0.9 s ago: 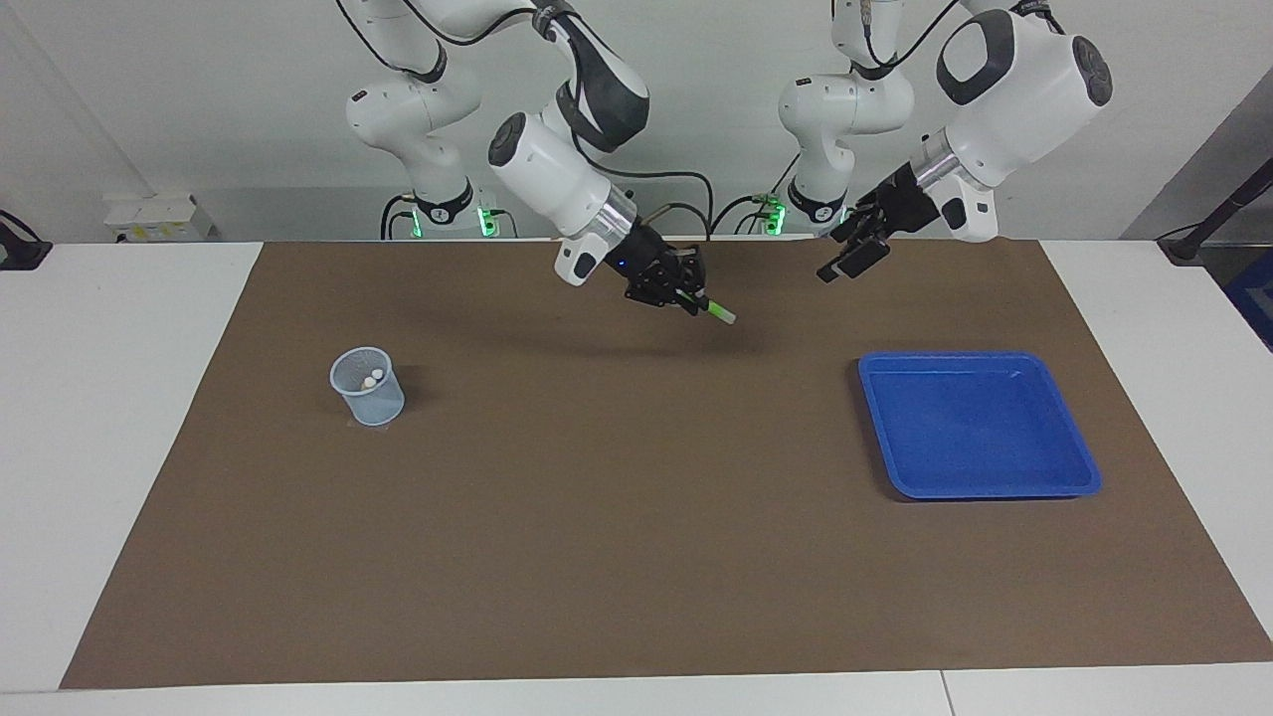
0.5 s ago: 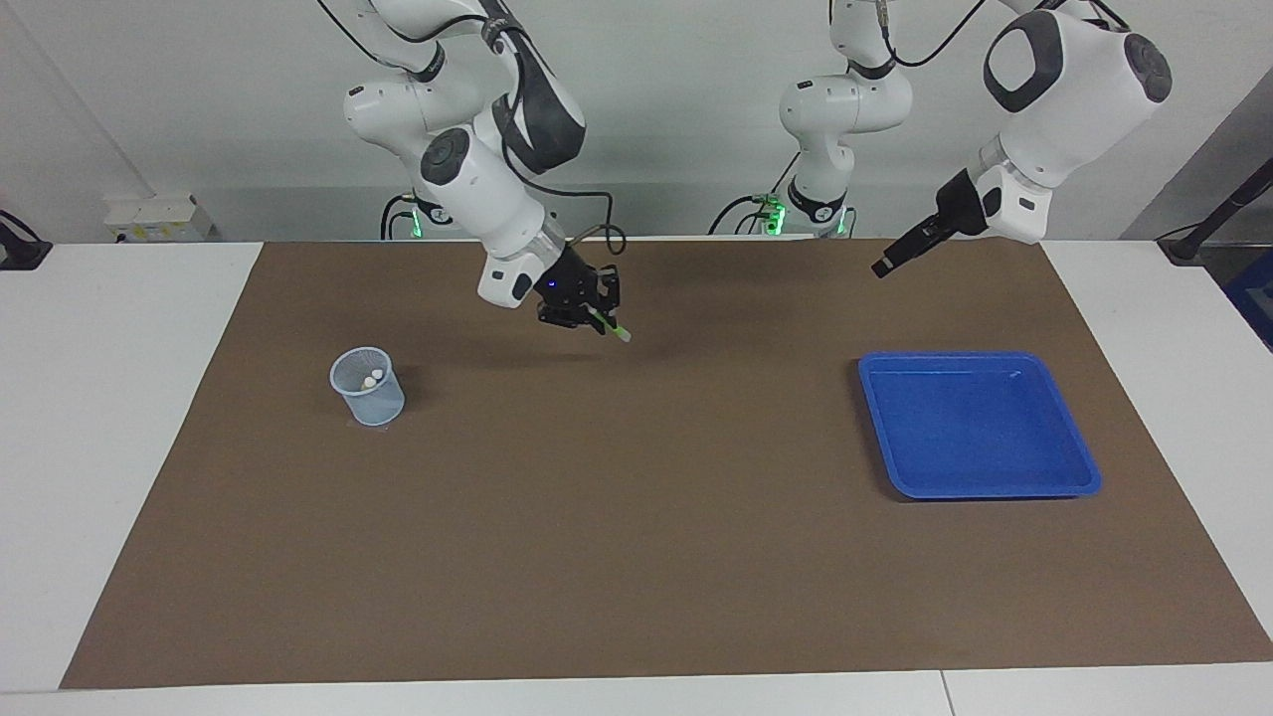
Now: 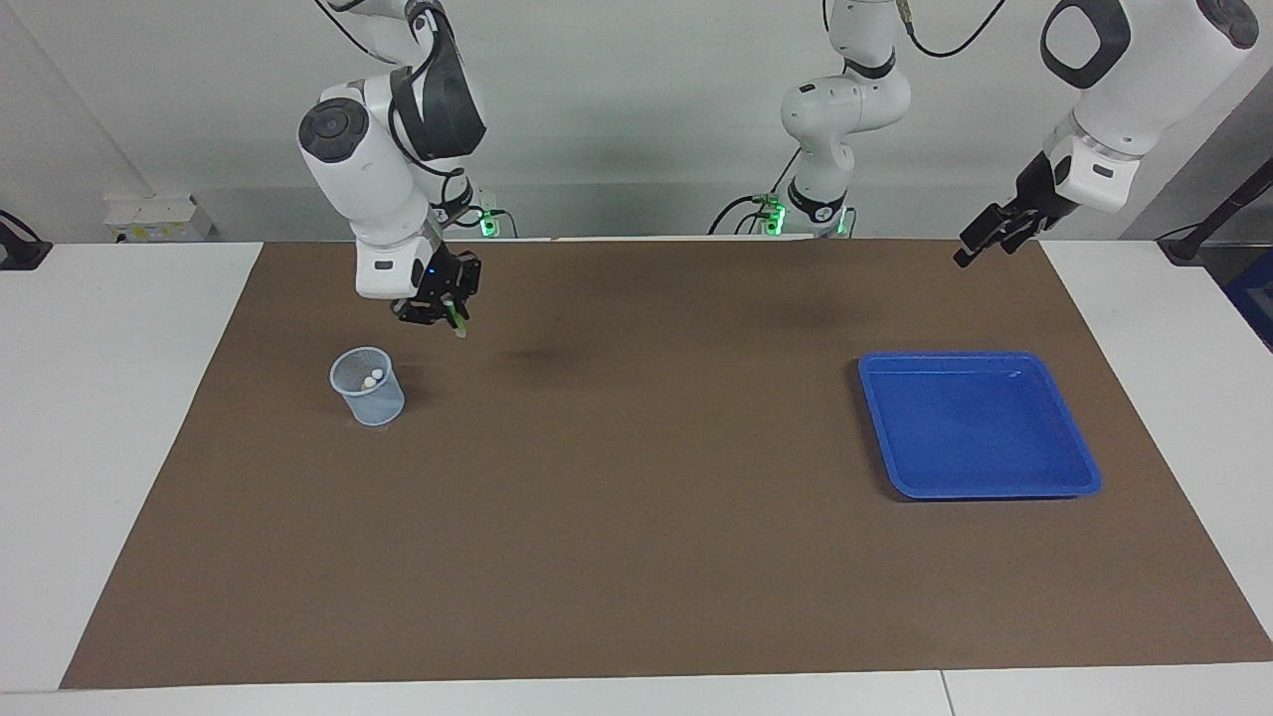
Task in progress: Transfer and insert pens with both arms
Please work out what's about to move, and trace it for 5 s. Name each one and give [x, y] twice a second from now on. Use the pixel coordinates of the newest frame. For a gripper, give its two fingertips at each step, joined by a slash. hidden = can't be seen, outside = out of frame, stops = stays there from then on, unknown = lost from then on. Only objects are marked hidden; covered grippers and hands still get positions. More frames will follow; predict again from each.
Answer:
green pen: [455, 316] [382, 335] [374, 357] [369, 375] stops
robot's left gripper: [963, 261]/[1007, 248] [974, 270]/[1019, 256] [982, 264]/[1032, 252] [993, 262]/[1053, 248] [997, 260]/[1064, 249] [986, 264]/[1052, 255] [979, 267]/[1046, 259] [971, 273]/[1037, 266] stops
robot's right gripper: [455, 325]/[465, 318] [386, 339]/[393, 330] [376, 359]/[383, 351] [366, 365]/[373, 357] [358, 374]/[384, 343] [381, 353]/[429, 316] [384, 321]/[443, 294] [378, 334]/[440, 311] [376, 326]/[437, 304] stops

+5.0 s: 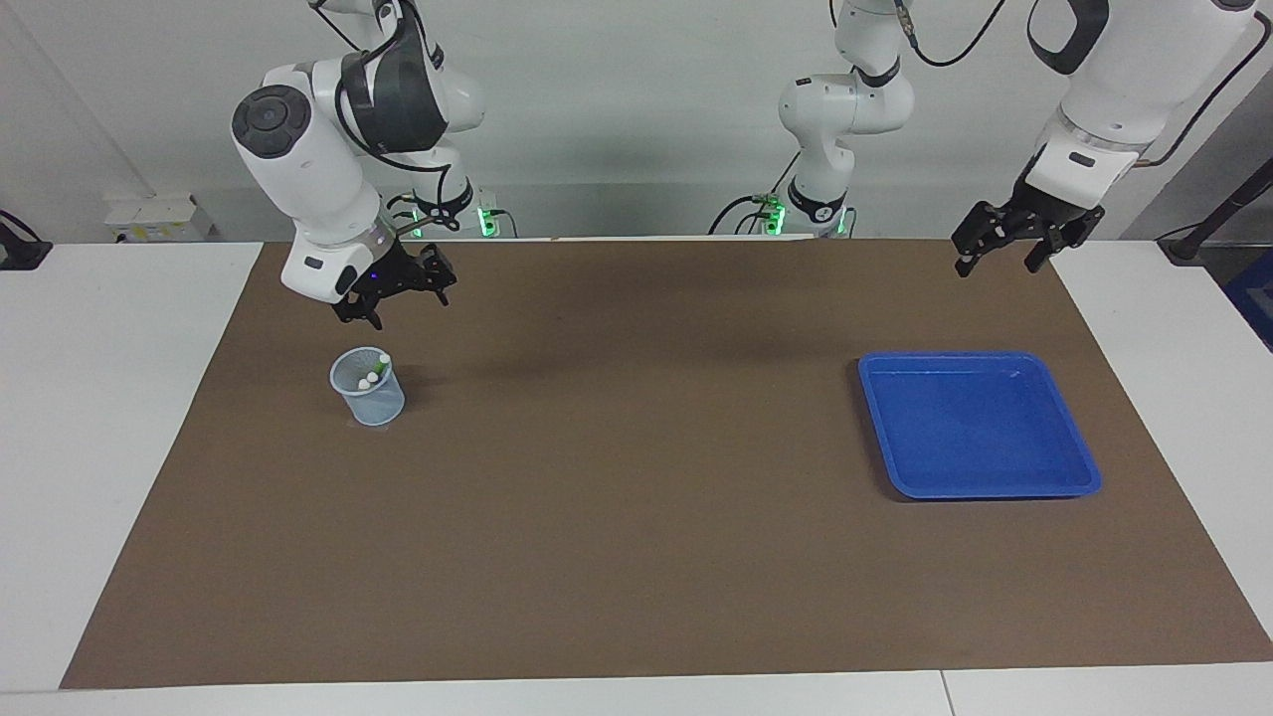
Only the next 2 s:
robot's right gripper: [382, 325]/[443, 303] [374, 328]/[435, 306] [354, 319]/[420, 305] [311, 286]/[380, 275] [289, 282]/[360, 273]

